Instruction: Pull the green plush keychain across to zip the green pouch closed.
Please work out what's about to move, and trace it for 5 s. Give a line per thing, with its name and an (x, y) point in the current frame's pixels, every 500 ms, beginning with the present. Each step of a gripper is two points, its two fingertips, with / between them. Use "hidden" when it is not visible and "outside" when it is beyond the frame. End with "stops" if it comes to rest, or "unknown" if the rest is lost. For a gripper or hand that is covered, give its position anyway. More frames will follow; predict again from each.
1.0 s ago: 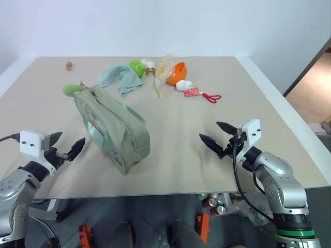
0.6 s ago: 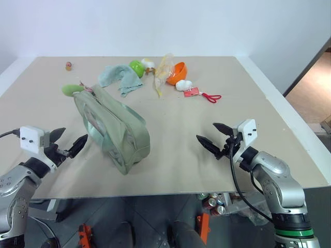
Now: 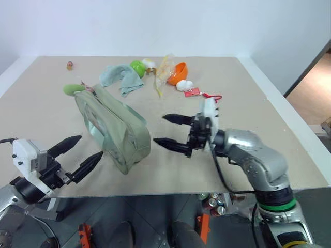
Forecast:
green zippered pouch: (112, 128) (112, 125) (124, 127) (151, 118) (154, 119) (152, 119) (152, 119) (156, 119) stops
green plush keychain: (72, 90) (71, 89) (79, 94) (108, 95) (112, 96) (110, 96) (108, 98) (111, 104) (111, 104) (114, 102) (121, 101)
left gripper: (82, 136)/(103, 151) (85, 132)/(107, 147) (90, 129)/(112, 143) (97, 129)/(118, 144) (106, 126)/(125, 142) (122, 123)/(137, 142) (122, 123)/(136, 142) (116, 122)/(131, 140) (112, 114)/(125, 129) (109, 102)/(120, 113) (116, 96)/(124, 106)
right gripper: (162, 117)/(153, 139) (148, 120)/(141, 128) (162, 120)/(157, 126) (197, 92)/(191, 104) (206, 91)/(196, 107) (194, 114)/(185, 124) (191, 122)/(184, 127) (197, 118)/(192, 123) stops

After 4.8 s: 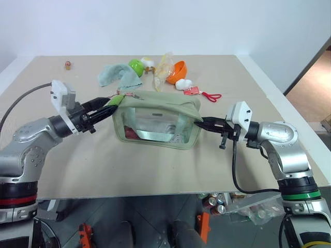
green zippered pouch: (157, 119) (157, 120) (158, 120) (159, 120) (160, 120) (161, 119) (164, 120) (167, 120) (166, 119) (166, 116) (166, 116)
green plush keychain: (115, 102) (129, 99) (142, 97) (152, 96) (152, 95) (152, 94) (156, 94) (160, 94) (162, 92) (205, 83) hidden
left gripper: (111, 98)/(118, 106) (124, 93)/(131, 106) (138, 89)/(144, 107) (136, 96)/(143, 113) (131, 102)/(135, 112) (125, 107)/(128, 110) (127, 110)/(129, 111) (129, 112)/(131, 113) (128, 111)/(130, 112) (127, 107)/(130, 108) (127, 107)/(130, 108)
right gripper: (199, 118)/(194, 122) (199, 118)/(195, 123) (200, 119)/(196, 124) (201, 118)/(196, 123) (202, 116)/(196, 125) (203, 115)/(196, 127) (177, 90)/(171, 115) (156, 85)/(152, 103) (161, 94)/(159, 100) (205, 81)/(202, 85) (210, 95)/(208, 99)

